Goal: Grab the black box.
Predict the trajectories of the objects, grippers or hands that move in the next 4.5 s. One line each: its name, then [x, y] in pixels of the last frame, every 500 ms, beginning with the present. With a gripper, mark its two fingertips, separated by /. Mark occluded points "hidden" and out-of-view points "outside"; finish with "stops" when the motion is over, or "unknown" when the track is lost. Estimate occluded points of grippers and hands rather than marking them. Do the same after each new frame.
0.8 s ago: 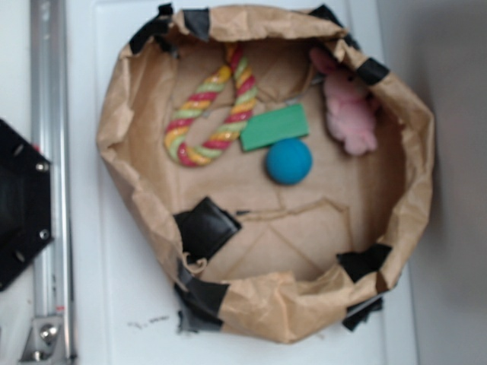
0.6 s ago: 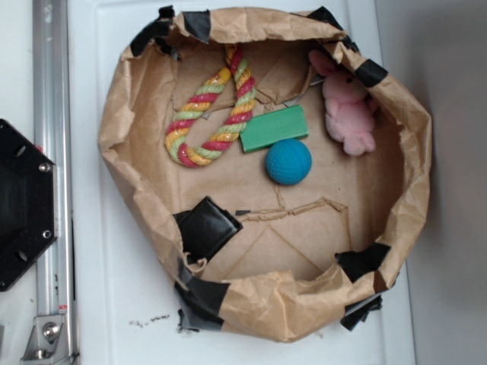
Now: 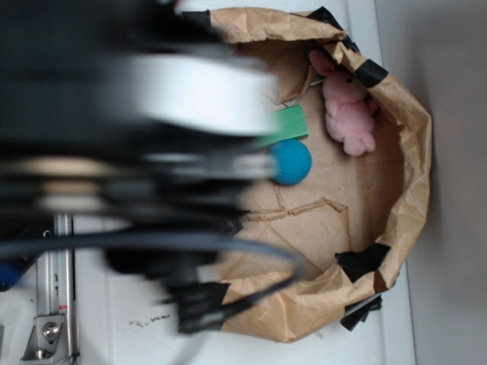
robot gripper: [179, 255]/[167, 114] [287, 221]/[236, 119] [259, 223]/[217, 124] [263, 231]/[230, 146] [266, 262]/[259, 190] [194, 263]/[190, 186] [196, 247]/[192, 163] [205, 253]/[206, 189] [198, 260]/[202, 204] [198, 251]/[192, 186]

